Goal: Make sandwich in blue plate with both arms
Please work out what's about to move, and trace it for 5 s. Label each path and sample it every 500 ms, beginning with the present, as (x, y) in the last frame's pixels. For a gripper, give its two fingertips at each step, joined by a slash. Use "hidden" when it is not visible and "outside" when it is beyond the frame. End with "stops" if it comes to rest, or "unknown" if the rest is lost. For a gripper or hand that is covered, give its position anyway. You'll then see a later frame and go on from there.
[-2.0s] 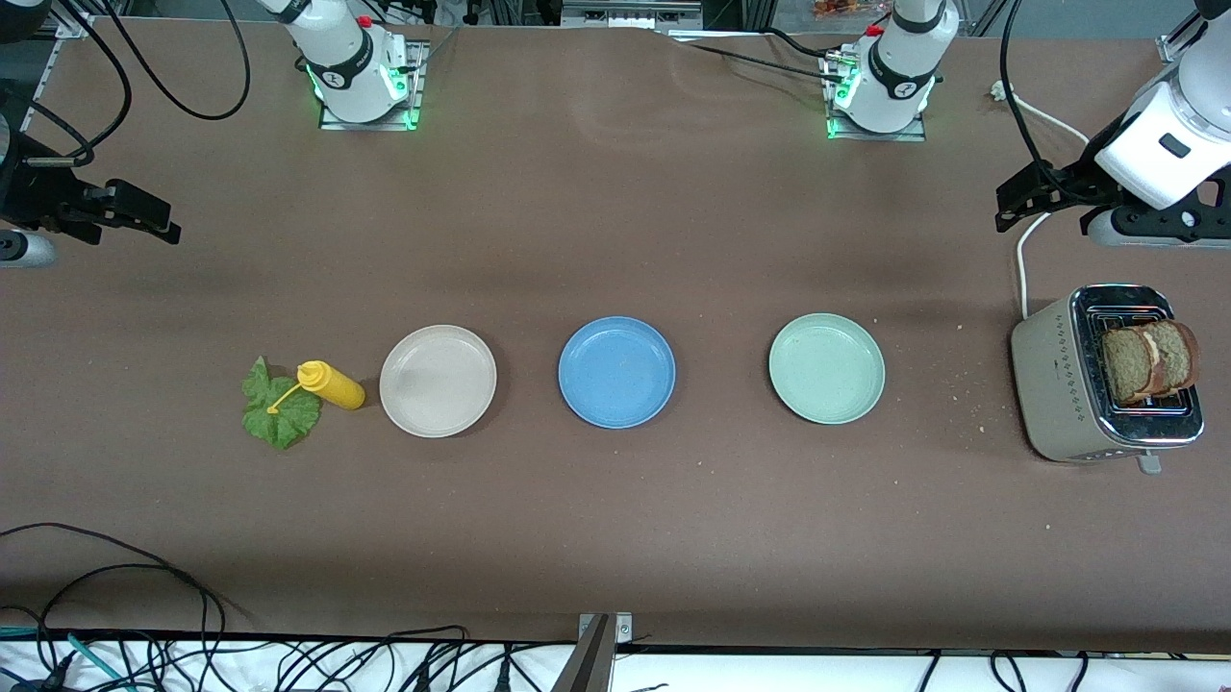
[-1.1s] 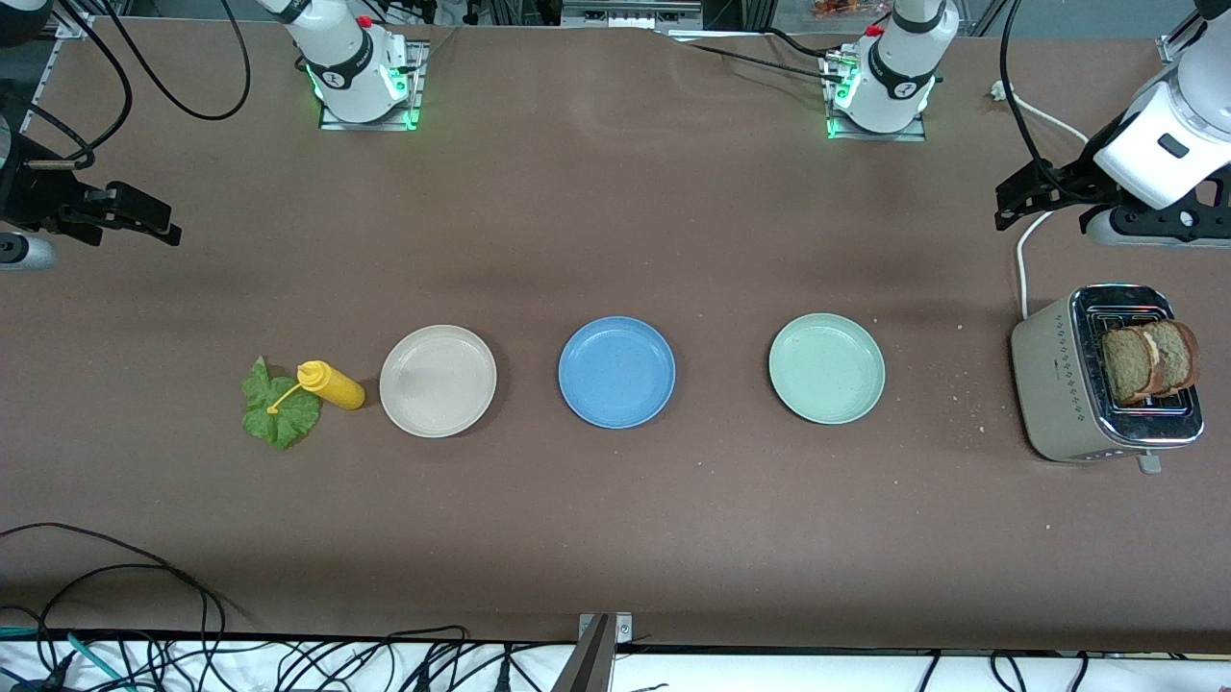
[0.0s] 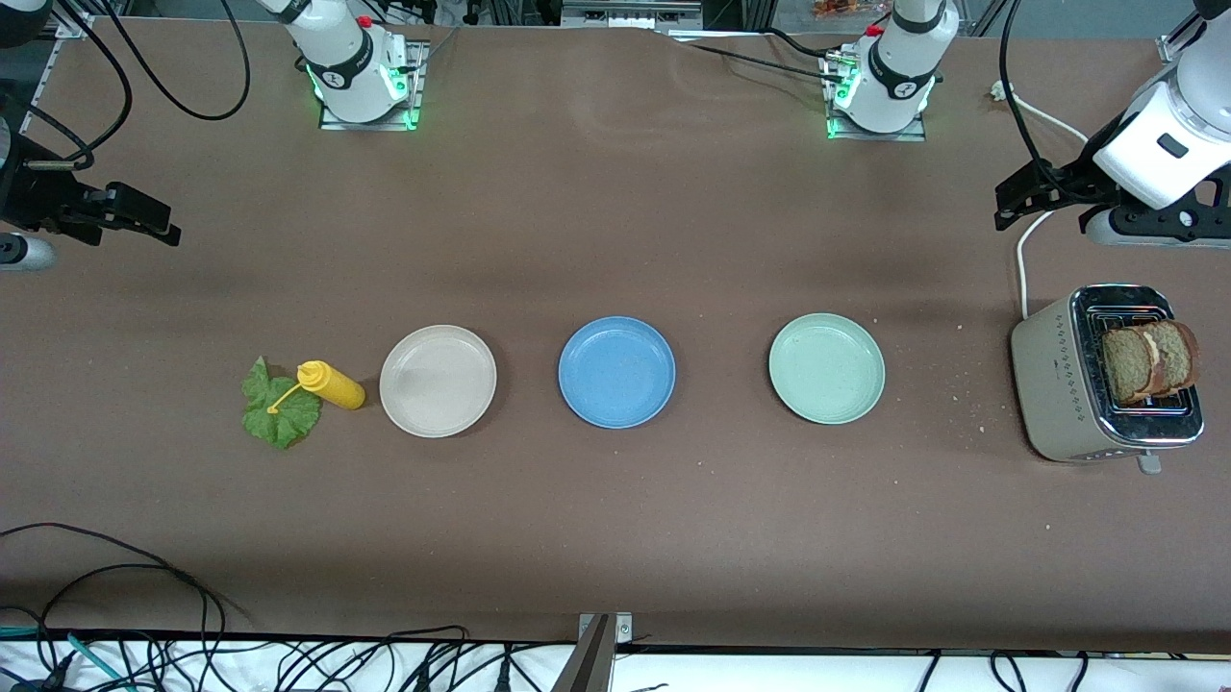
robot's left gripper: (1000, 221)/(1078, 225) (1000, 221)/(1078, 225) (1000, 221)/(1078, 225) (1000, 221)/(1078, 225) (1000, 221)/(1078, 225) (1000, 221)/(1078, 225) (997, 221)/(1075, 224) (1000, 216)/(1077, 219) (1018, 219)/(1095, 219) (1101, 231)/(1181, 236) (1179, 315)/outside

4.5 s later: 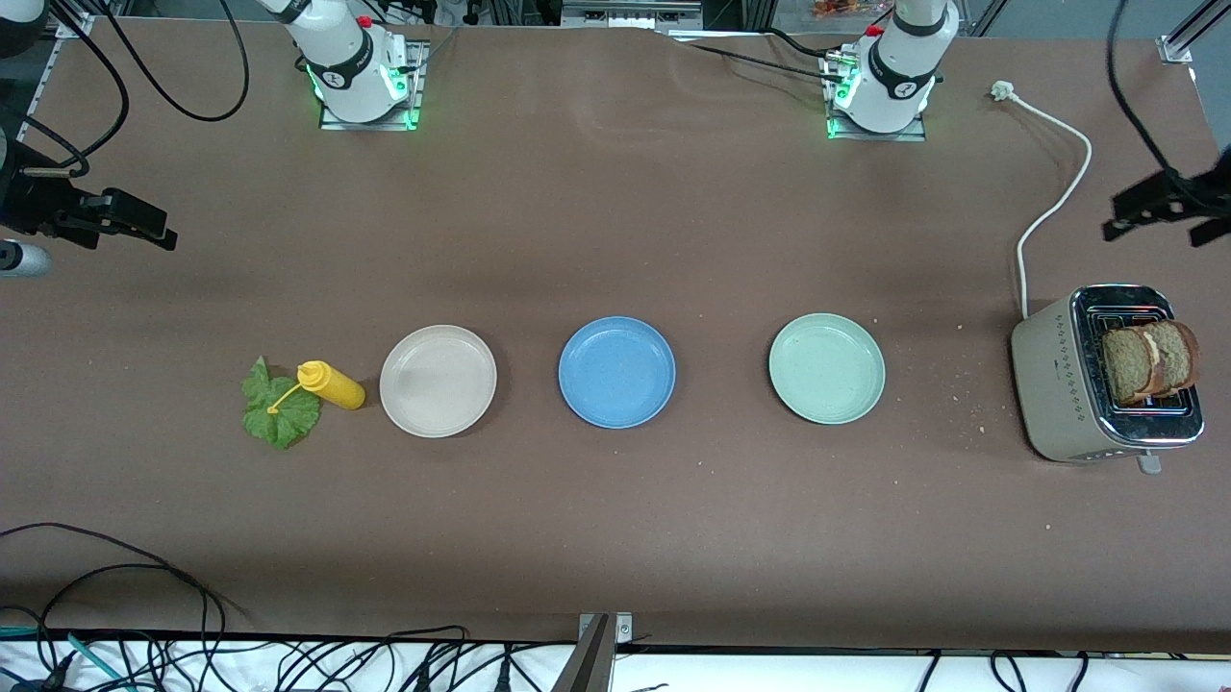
bread slice: (1125, 363) (1125, 363) (1125, 363) (1125, 363) (1127, 363) (1124, 346) (1005, 339) (823, 355) (704, 367) (643, 363) (614, 360)
robot's left gripper: (1109, 234)/(1189, 240) (1179, 318)/outside (1129, 354)/(1190, 359) (1124, 356)/(1157, 360) (1141, 358)/(1149, 359) (1181, 328)/(1189, 329) (1034, 320)/(1041, 323) (845, 340)/(849, 343) (683, 377)/(686, 380) (643, 367)/(646, 369) (632, 352)/(644, 358)

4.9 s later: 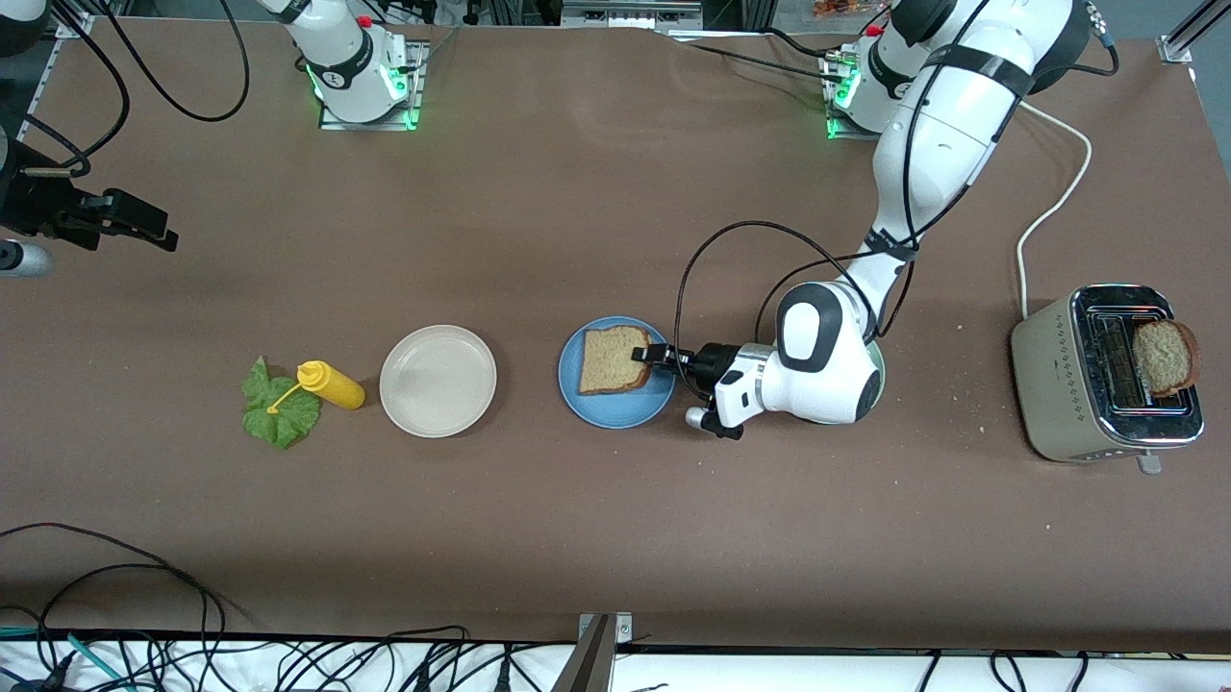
robot's left gripper: (633, 352)/(640, 355) (648, 356)/(678, 374) (711, 374)/(751, 405) (825, 386)/(875, 420) (938, 365)/(1002, 398) (990, 336)/(1065, 369) (998, 338)/(1073, 370) (1011, 340)/(1088, 371) stops
robot's right gripper: (98, 243)/(171, 244) (98, 243)/(171, 244) (98, 244)/(170, 245) (95, 249)/(168, 251) (100, 255)/(172, 257) (136, 286)/(204, 288) (177, 352)/(237, 348) (203, 399)/(257, 392) (223, 418)/(275, 411) (253, 424)/(288, 418) (263, 425)/(272, 423)

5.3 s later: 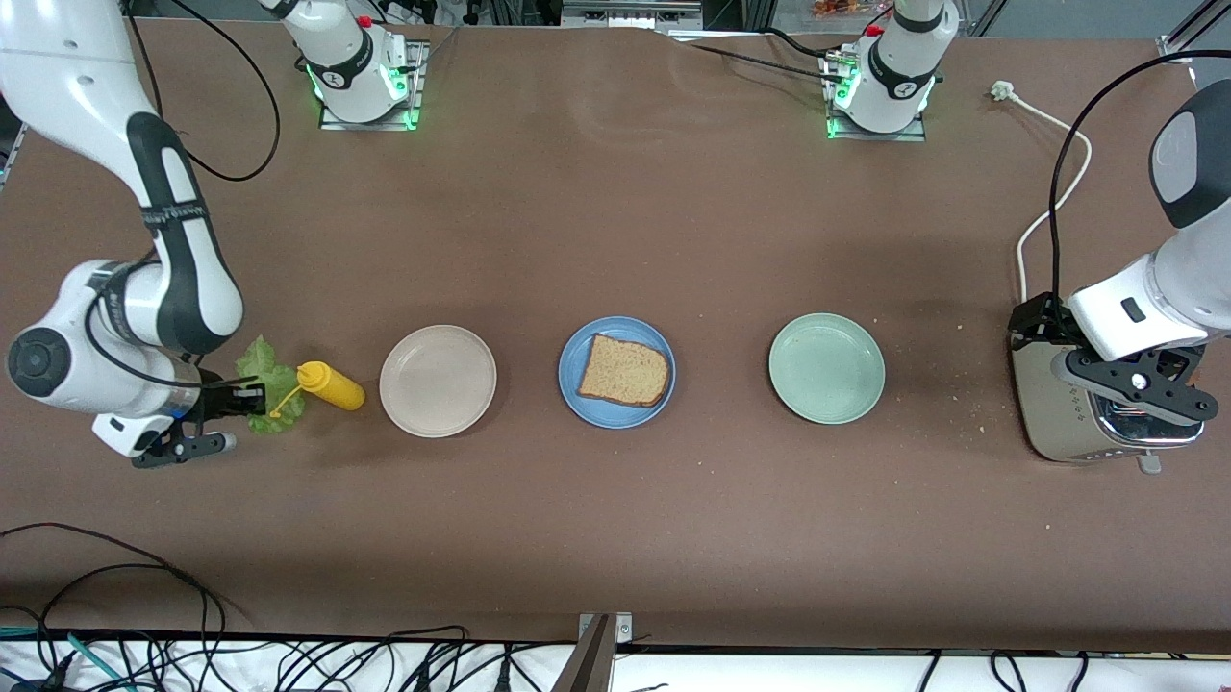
green lettuce leaf: (267, 383) (242, 344) (239, 313) (318, 312) (408, 320) (508, 326) (583, 333) (630, 341) (626, 346) (620, 350) (614, 353)
robot's right gripper: (251, 411)/(258, 409) (223, 368)/(228, 367) (211, 338)/(217, 336) (300, 335)/(306, 335) (385, 344)/(391, 344) (487, 344)/(493, 346) (573, 351)/(578, 353) (610, 349)/(614, 351) (605, 354)/(609, 356) (600, 355)/(609, 360) (581, 352)/(622, 373)

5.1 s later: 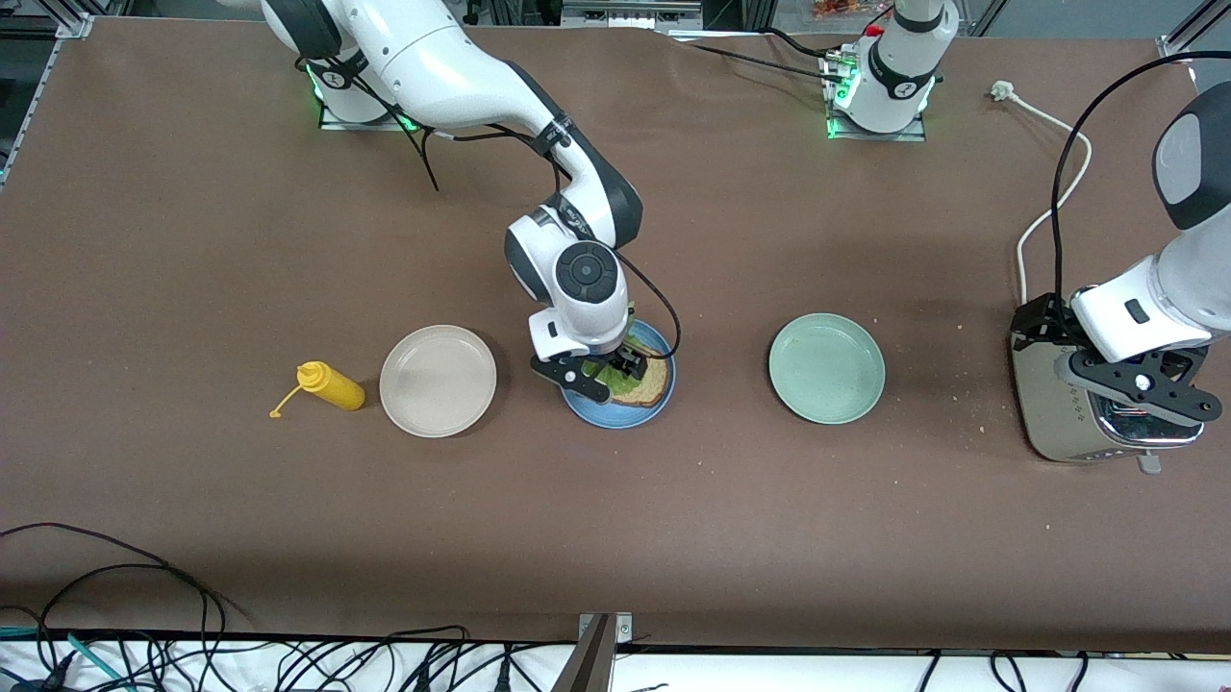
robot's right gripper: (580, 352)/(624, 373) (557, 362)/(607, 385) (474, 367)/(531, 382) (403, 346)/(464, 348) (313, 320)/(373, 309) (240, 318)/(293, 290) (204, 326)/(249, 285) (206, 348)/(233, 299) (244, 364)/(253, 313) (282, 379)/(284, 326) (305, 394)/(309, 343)

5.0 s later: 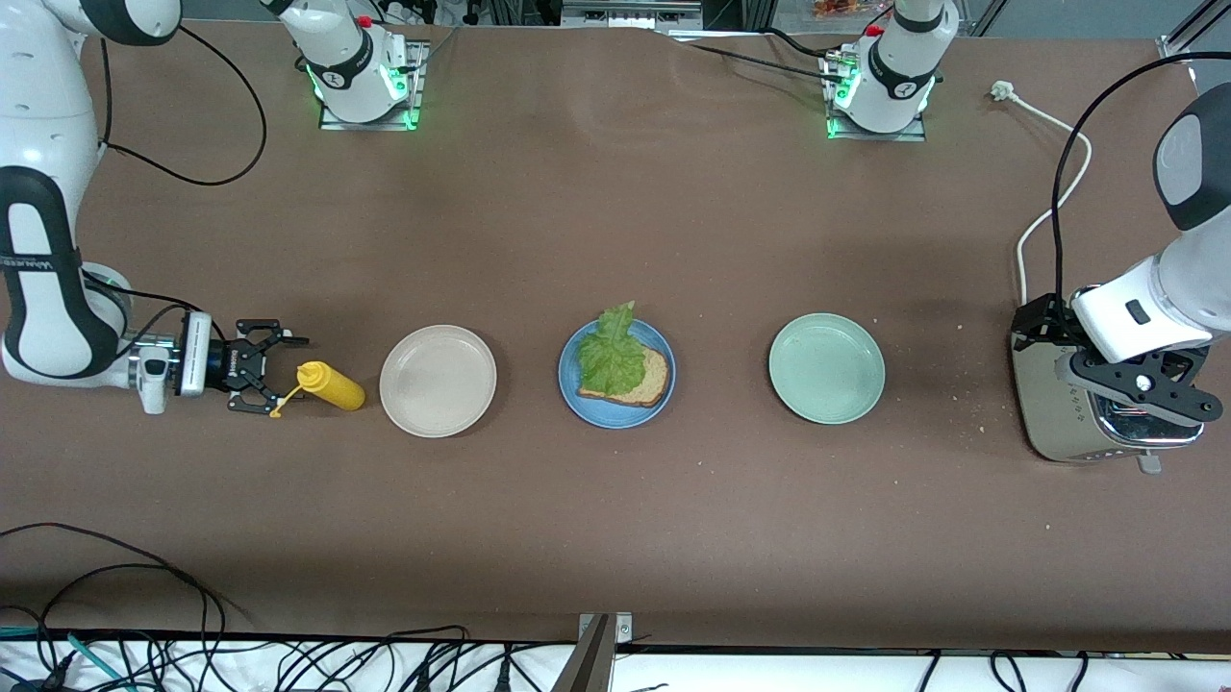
yellow mustard bottle: (331, 384) (331, 384) (331, 384) (332, 383) (334, 388) (340, 397) (373, 393) (443, 378) (485, 353) (503, 334) (512, 331)
robot's right gripper: (303, 394)/(307, 343) (320, 401)/(326, 352) (339, 406)/(345, 357) (353, 404)/(357, 372) (356, 406)/(357, 387) (343, 406)/(344, 388) (355, 391)/(358, 374) (408, 369)/(415, 353) (442, 352)/(447, 336) (465, 329)/(470, 314) (468, 335)/(473, 321)

